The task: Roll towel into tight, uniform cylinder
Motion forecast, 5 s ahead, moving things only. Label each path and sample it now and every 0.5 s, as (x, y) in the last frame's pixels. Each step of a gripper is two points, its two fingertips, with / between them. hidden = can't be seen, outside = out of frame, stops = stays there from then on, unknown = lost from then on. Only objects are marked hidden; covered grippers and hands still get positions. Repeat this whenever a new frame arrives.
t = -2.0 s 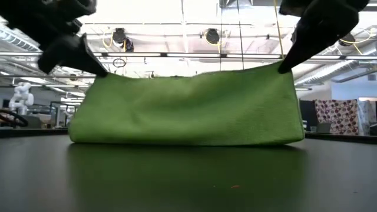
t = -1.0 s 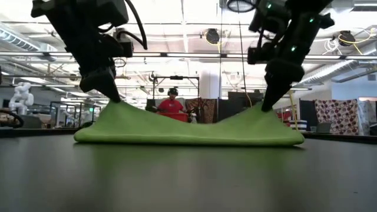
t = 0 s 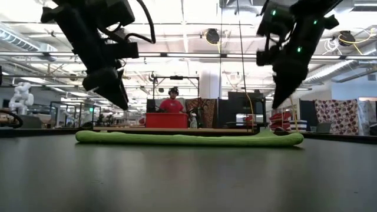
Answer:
green towel: (190, 138) (190, 138) (189, 139) (188, 139) (187, 139) (187, 139) (186, 141) (186, 141) (185, 142) (217, 147) (226, 148)
left gripper: (125, 110)/(128, 108) (121, 125)/(126, 120) (123, 132)/(128, 127) (130, 131)/(133, 128) (129, 132)/(133, 126) (128, 138)/(135, 133) (139, 132)/(143, 128) (141, 128)/(149, 124) (135, 140)/(146, 136) (140, 120)/(160, 122) (140, 111)/(165, 110)
right gripper: (275, 108)/(273, 107) (257, 101)/(254, 98) (258, 135)/(255, 131) (260, 141)/(258, 138) (242, 112)/(238, 110) (195, 101)/(191, 97) (192, 120)/(188, 116) (190, 121)/(186, 116) (176, 143)/(172, 138) (271, 153)/(255, 149) (297, 92)/(272, 98)

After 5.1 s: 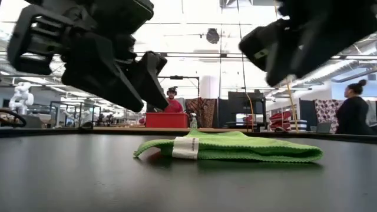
green towel: (227, 148) (227, 148) (229, 148) (223, 148) (226, 145) (226, 134) (223, 123) (221, 123) stops
left gripper: (140, 110)/(166, 108) (141, 144)/(169, 130) (145, 154)/(173, 137) (143, 155)/(172, 138) (140, 154)/(170, 134) (142, 139)/(171, 119) (156, 120)/(175, 103) (166, 124)/(171, 105) (175, 127)/(167, 108) (181, 127)/(165, 109) (180, 124)/(166, 107)
right gripper: (297, 77)/(271, 84) (340, 143)/(296, 122) (324, 164)/(292, 140) (291, 154)/(288, 140) (301, 148)/(297, 135) (280, 117)/(276, 110) (265, 91)/(262, 87) (262, 90)/(258, 86) (258, 88)/(255, 84) (260, 89)/(256, 85) (269, 94)/(266, 90)

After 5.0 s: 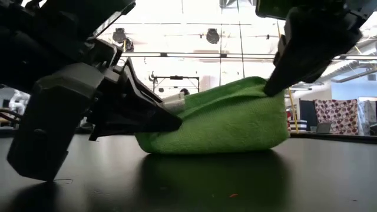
green towel: (219, 122) (243, 140) (250, 142) (256, 145) (256, 149) (253, 151) stops
left gripper: (180, 124)/(166, 107) (206, 158)/(195, 141) (204, 157)/(181, 142) (203, 157)/(166, 143) (189, 140)/(157, 134) (178, 105)/(159, 103) (174, 63)/(167, 61) (171, 58)/(165, 51) (168, 61)/(161, 48) (168, 63)/(167, 50) (170, 60)/(177, 50)
right gripper: (269, 94)/(266, 90) (311, 126)/(306, 120) (339, 134)/(330, 122) (366, 141)/(353, 124) (376, 141)/(341, 122) (354, 98)/(315, 85) (317, 30)/(295, 25) (311, 17)/(294, 13) (314, 17)/(298, 12) stops

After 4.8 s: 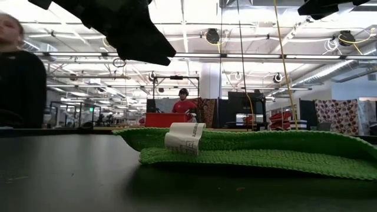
left gripper: (168, 63)/(174, 54) (171, 55)/(181, 45) (177, 44)/(187, 30) (176, 50)/(184, 36) (166, 72)/(171, 63) (154, 91)/(157, 87) (148, 90)/(151, 86) (131, 85)/(136, 81) (120, 107)/(136, 95) (118, 148)/(153, 122) (131, 163)/(165, 133)
right gripper: (315, 18)/(299, 12) (315, 18)/(299, 12) (315, 15)/(297, 5) (314, 11)/(305, 4) outside (376, 88)/(362, 75) (376, 108)/(356, 91) (376, 114)/(338, 94) (376, 124)/(331, 99) (376, 149)/(334, 114) (375, 174)/(317, 133)

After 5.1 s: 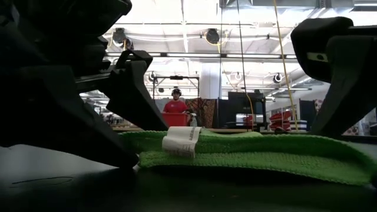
green towel: (252, 154) (229, 141) (229, 118) (229, 120) (230, 123) (235, 125) (241, 128) (247, 131) (271, 153) (276, 157) (276, 157)
left gripper: (135, 163)/(167, 133) (144, 162)/(167, 125) (170, 140)/(166, 100) (168, 130)/(163, 100) (165, 120)/(161, 100) (171, 126)/(167, 109) (179, 135)/(175, 119) (187, 144)/(184, 130) (208, 167)/(200, 150) (218, 161)/(195, 153) (222, 146)/(178, 151)
right gripper: (375, 180)/(310, 138) (306, 147)/(305, 133) (280, 90)/(275, 84) (278, 94)/(273, 88) (276, 98)/(271, 92) (282, 97)/(277, 91) (289, 96)/(285, 89) (296, 94)/(293, 87) outside outside outside

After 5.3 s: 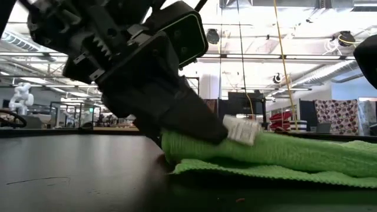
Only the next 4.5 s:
green towel: (276, 157) (276, 159) (276, 159) (276, 156) (279, 141) (283, 125) (283, 129) (283, 131) (279, 137) (270, 145)
left gripper: (224, 137)/(168, 150) (212, 172)/(230, 158) (209, 173)/(209, 157) (216, 150)/(191, 150) (231, 109)/(186, 131) (255, 72)/(205, 108) (263, 74)/(210, 109) (263, 75)/(209, 110) (248, 92)/(196, 123) (218, 122)/(169, 149)

